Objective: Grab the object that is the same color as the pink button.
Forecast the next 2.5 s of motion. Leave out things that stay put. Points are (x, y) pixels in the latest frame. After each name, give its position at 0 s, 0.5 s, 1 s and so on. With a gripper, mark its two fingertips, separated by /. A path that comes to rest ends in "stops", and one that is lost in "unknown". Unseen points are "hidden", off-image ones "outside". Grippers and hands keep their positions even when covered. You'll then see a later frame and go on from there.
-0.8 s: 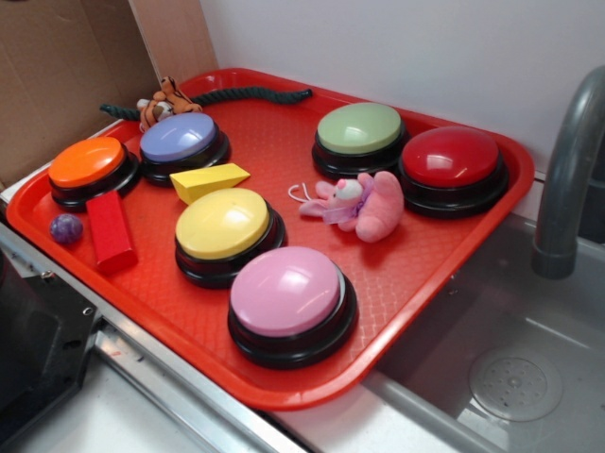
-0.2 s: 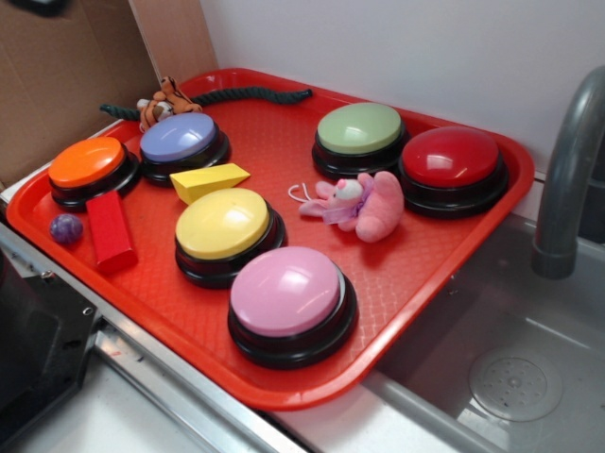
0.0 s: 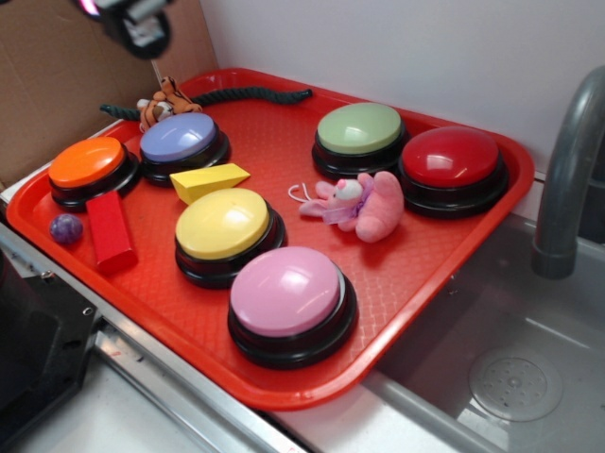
pink plush bunny: (359, 205) (359, 205) (366, 208) (351, 209) (337, 211) (322, 213)
robot's right gripper: (117, 24)/(156, 50) (321, 123)/(335, 168) (379, 182)/(389, 229) (385, 198)/(398, 245) (373, 212)/(391, 255) (364, 217)/(380, 246)

